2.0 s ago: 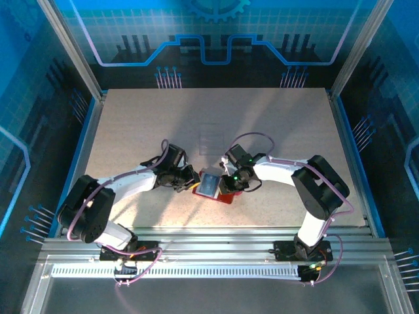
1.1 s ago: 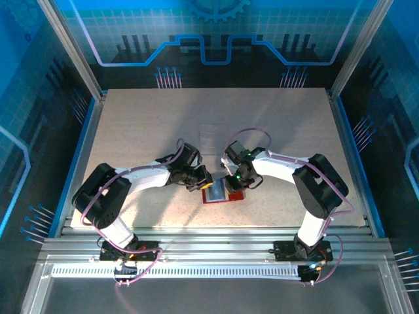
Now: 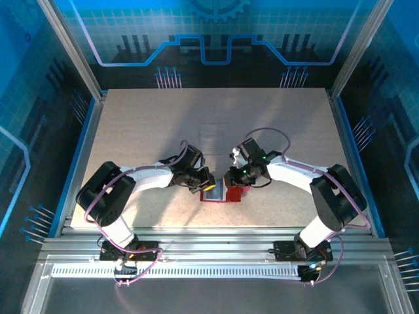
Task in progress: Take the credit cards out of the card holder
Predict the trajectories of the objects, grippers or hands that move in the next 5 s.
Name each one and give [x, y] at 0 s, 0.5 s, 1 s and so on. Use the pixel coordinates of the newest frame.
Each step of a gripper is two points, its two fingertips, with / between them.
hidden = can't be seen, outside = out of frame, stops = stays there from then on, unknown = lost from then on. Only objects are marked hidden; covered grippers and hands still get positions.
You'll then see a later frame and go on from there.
blue credit card: [213, 189] [213, 189] [213, 189] [215, 189] [218, 189] [218, 189] [217, 189] [217, 189] [218, 189] [219, 189] [222, 189]
robot's right gripper: [226, 184]/[230, 184] [218, 186]/[224, 188] [217, 186]/[220, 188] [217, 187]/[223, 189] [220, 185]/[226, 187] [223, 185]/[228, 187] [224, 188]/[228, 190] [223, 188]/[226, 189] [223, 188]/[225, 189] [224, 189]/[225, 189] [230, 187]/[230, 187]

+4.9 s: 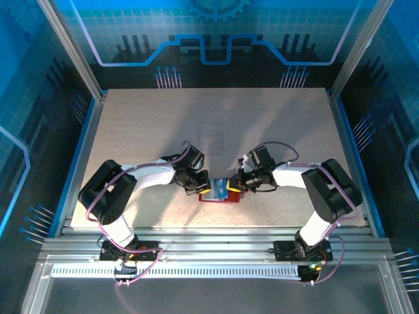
blue credit card: [221, 188] [227, 190] [227, 189] [227, 189] [226, 183] [222, 158] [216, 140] [214, 138] [217, 144] [221, 150] [223, 155]
clear plastic card stand: [211, 139] [211, 139] [211, 139] [211, 139] [211, 139] [211, 139] [211, 139] [213, 140] [216, 143] [220, 146] [222, 149]
robot's left gripper: [209, 190]/[209, 190] [208, 190]/[208, 190] [208, 190]/[208, 190] [208, 190]/[208, 190] [206, 187]/[207, 186] [188, 177]/[189, 176] [165, 165]/[167, 164] [154, 158]/[156, 156] stops
robot's right gripper: [228, 187]/[228, 187] [233, 189]/[233, 189] [230, 186]/[231, 186] [229, 187]/[231, 188] [231, 185]/[231, 185] [230, 162]/[230, 162] [221, 137]/[221, 137] [214, 135]/[214, 134] [216, 142]/[216, 142] [222, 149]/[222, 149] [223, 153]/[223, 153]

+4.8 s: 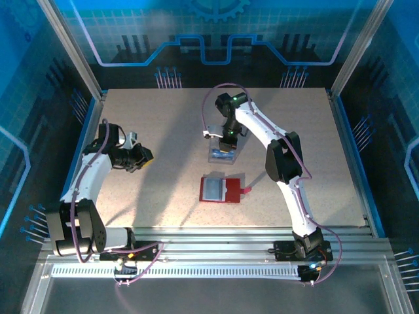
robot's left gripper: [152, 160]/[154, 158] [152, 160]/[154, 158] [152, 160]/[154, 159] [161, 160]/[163, 158] [183, 164]/[184, 163] [194, 169]/[196, 168] [196, 170]/[198, 169] [198, 172]/[200, 171] [203, 174]/[205, 174] stops
robot's right gripper: [223, 152]/[223, 152] [222, 155]/[222, 154] [222, 154]/[222, 151] [219, 147]/[222, 142] [224, 150]/[224, 150] [221, 149]/[221, 149] [221, 152]/[221, 152] [221, 149]/[222, 149] [223, 176]/[227, 177] [211, 184]/[217, 186] [212, 187]/[218, 190]

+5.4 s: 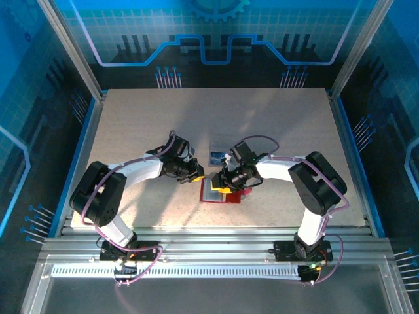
robot's left gripper: [202, 177]/[204, 176] [202, 177]/[204, 176] [202, 177]/[205, 176] [206, 185]/[209, 183] [210, 188]/[212, 186] [211, 189]/[214, 186] [211, 189]/[214, 187] [210, 189]/[214, 186] [210, 191]/[213, 189] [212, 192]/[215, 189] [215, 189]/[218, 186]
robot's right gripper: [212, 189]/[219, 191] [214, 189]/[221, 191] [217, 190]/[223, 192] [217, 190]/[223, 192] [217, 190]/[223, 192] [217, 190]/[224, 192] [217, 190]/[224, 192] [217, 190]/[223, 192] [217, 189]/[223, 192] [217, 189]/[223, 192] [225, 180]/[232, 183]

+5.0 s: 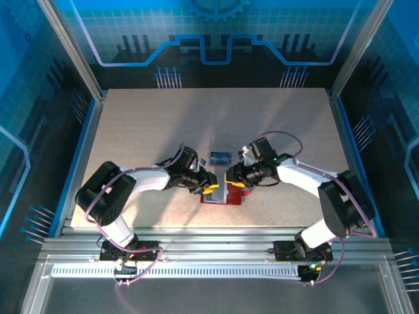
robot's left gripper: [215, 189]/[219, 186] [228, 185]/[234, 181] [233, 193]/[240, 188] [232, 184]/[239, 179] [216, 180]/[223, 175] [205, 184]/[212, 178] [205, 183]/[212, 178] [204, 185]/[211, 180] [205, 188]/[208, 186] stops
robot's right gripper: [226, 180]/[233, 183] [246, 184]/[254, 187] [247, 190]/[254, 193] [246, 191]/[249, 192] [242, 190]/[243, 190] [243, 189]/[243, 190] [243, 187]/[246, 189] [244, 180]/[249, 182] [224, 183]/[229, 185] [212, 186]/[217, 188] [211, 187]/[216, 189]

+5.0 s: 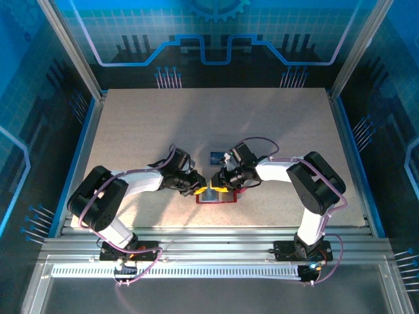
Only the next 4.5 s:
blue credit card: [209, 191] [209, 191] [210, 191] [210, 191] [212, 191] [212, 191] [212, 191] [216, 191] [221, 191] [223, 191]
robot's right gripper: [211, 187]/[216, 189] [212, 188]/[218, 189] [213, 186]/[219, 188] [213, 186]/[219, 188] [216, 190]/[221, 191] [216, 190]/[220, 192] [217, 190]/[219, 191] [221, 190]/[222, 191] [228, 189]/[229, 189] [231, 190]/[231, 190]

